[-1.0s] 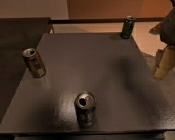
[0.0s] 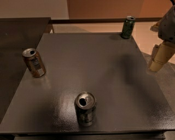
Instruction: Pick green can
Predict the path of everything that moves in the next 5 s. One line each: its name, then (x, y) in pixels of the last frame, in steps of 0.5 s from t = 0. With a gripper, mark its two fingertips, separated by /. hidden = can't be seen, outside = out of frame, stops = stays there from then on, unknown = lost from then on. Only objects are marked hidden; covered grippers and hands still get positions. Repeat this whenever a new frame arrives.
robot gripper: (151, 72)/(151, 29) (145, 63)/(152, 27) (139, 54)/(154, 25) (134, 45)/(154, 23) (130, 38)/(150, 21) (126, 35)/(143, 23) (124, 33)/(138, 23) (122, 31)/(134, 23) (121, 30)/(131, 23) (121, 28)/(129, 22) (124, 26)/(128, 22)

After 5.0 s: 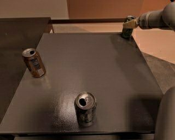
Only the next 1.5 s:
green can: (129, 27) (127, 26) (125, 24) (124, 24)
robot gripper: (124, 26)/(128, 22) (122, 24)/(127, 21) (121, 23)/(125, 19) (120, 22)/(125, 18)

